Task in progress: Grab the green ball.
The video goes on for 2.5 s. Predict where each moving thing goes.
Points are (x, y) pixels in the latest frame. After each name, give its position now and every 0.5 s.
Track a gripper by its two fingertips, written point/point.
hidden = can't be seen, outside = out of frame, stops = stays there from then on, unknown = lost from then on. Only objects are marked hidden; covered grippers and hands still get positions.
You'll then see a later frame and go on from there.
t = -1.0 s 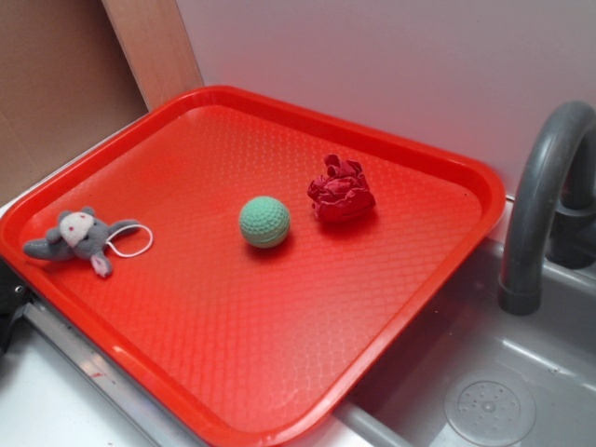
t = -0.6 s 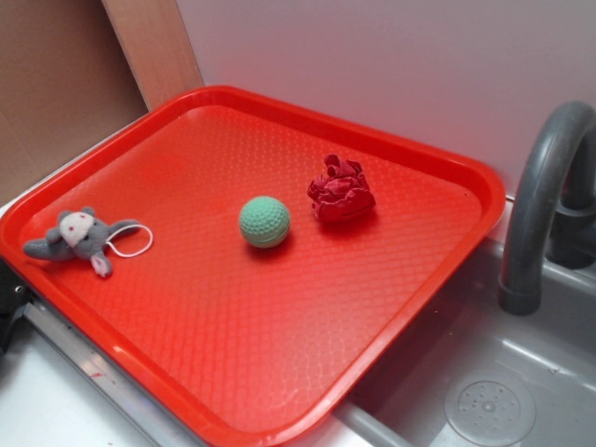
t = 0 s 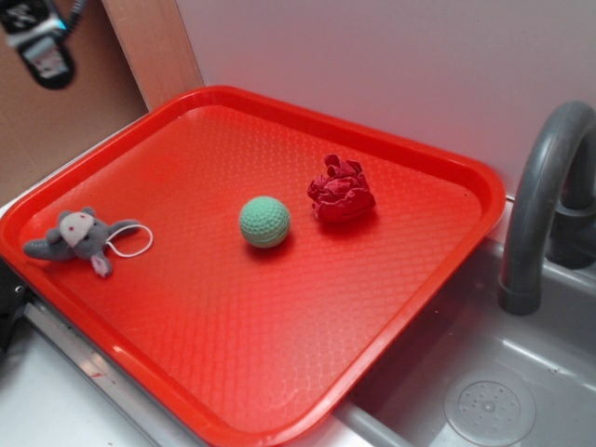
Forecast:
green ball: (264, 222) (264, 222) (264, 222) (265, 228) (265, 237) (241, 190)
robot's right gripper: (67, 53)/(78, 80) (196, 109)/(205, 151) (255, 164)/(266, 205) (277, 196)/(278, 244) (278, 221)/(279, 263) (263, 200)/(266, 230)

